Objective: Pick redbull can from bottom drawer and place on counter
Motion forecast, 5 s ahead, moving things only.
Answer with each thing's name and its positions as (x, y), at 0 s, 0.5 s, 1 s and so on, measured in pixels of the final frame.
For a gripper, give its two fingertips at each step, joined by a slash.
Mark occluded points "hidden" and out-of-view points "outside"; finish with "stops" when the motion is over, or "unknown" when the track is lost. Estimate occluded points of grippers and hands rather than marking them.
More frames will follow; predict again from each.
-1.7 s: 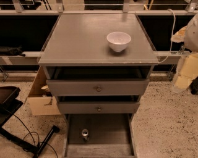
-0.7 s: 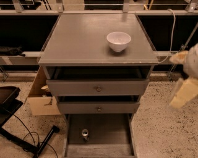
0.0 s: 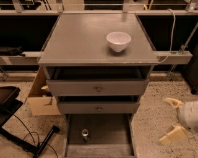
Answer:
robot gripper: (164, 100)/(157, 143) (157, 110)/(150, 148) (154, 116)/(147, 150) (152, 118)/(145, 150) (141, 115)/(133, 146) (129, 114)/(121, 142) (123, 117)/(115, 144) (119, 119)/(112, 146) (108, 120)/(103, 147) (96, 121)/(93, 148) (88, 122)/(85, 148)

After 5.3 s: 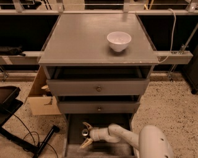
redbull can: (85, 135) (86, 135) (88, 132) (91, 129) (93, 127) (92, 117) (86, 94) (80, 61) (73, 47) (67, 41) (65, 41)
robot gripper: (83, 123)/(80, 148) (80, 126)/(77, 141) (82, 125)/(80, 138) (84, 122)/(82, 134) (84, 119)/(81, 131) (81, 108)/(77, 121) (72, 83)/(67, 96) (67, 47)/(60, 58) (63, 32)/(55, 41) (58, 27)/(50, 33) (57, 28)/(50, 33)

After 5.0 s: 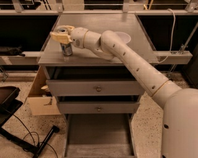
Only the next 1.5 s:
robot gripper: (57, 28)/(50, 33) (57, 28)/(50, 33) (60, 26)/(49, 34) (62, 24)/(49, 35)

